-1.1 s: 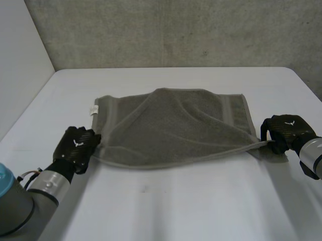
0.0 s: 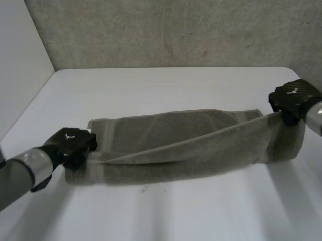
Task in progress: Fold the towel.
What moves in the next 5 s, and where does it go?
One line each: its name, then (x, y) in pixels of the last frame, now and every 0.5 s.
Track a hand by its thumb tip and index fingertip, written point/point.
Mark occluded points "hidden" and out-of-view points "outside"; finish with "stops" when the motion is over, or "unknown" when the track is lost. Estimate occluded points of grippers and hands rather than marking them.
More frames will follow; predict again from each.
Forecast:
gray towel: (185, 146) (184, 135) (181, 136) (181, 136) (183, 138) (185, 141) (187, 143) (184, 143) (168, 142) (168, 145) (168, 146)
left hand: (88, 154)/(95, 144) (98, 125)/(105, 112) (95, 124)/(106, 86) (96, 150)/(108, 105) (103, 146)/(116, 101) (110, 143)/(125, 97) (126, 142)/(141, 95) (155, 147)/(169, 102) (118, 155)/(125, 108) (137, 159)/(144, 117) (149, 162)/(155, 122)
right hand: (283, 118)/(275, 110) (260, 106)/(254, 96) (263, 90)/(253, 50) (275, 154)/(263, 127) (239, 156)/(222, 125) (203, 158)/(181, 123) (188, 160)/(165, 127) (222, 158)/(212, 145) (157, 155)/(144, 135) (180, 157)/(167, 127) (194, 159)/(181, 122)

